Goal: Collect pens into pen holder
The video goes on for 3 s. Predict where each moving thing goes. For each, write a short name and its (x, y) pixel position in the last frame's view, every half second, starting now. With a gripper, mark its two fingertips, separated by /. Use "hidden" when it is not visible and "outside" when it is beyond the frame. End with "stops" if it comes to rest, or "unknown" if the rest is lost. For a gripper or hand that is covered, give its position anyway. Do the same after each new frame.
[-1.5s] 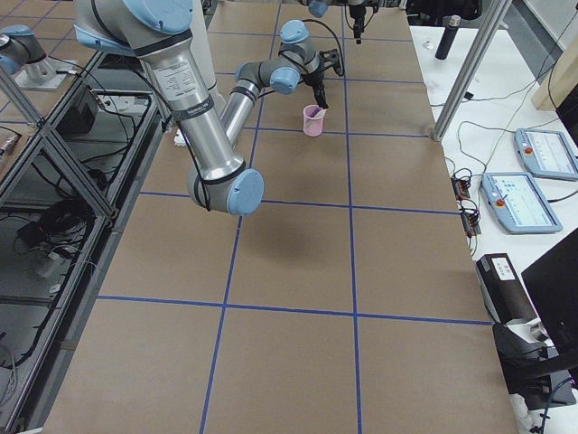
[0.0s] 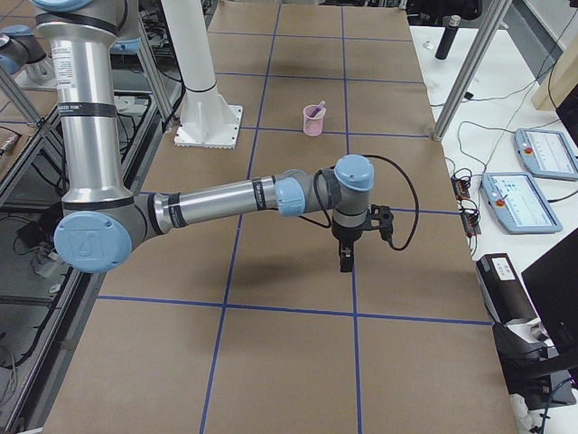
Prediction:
robot's left gripper: outside/(339, 6) outside/(330, 0) stops
robot's right gripper: (343, 242)/(345, 270) (331, 253)/(330, 282) (322, 260)/(318, 290) (312, 270)/(308, 302) stops

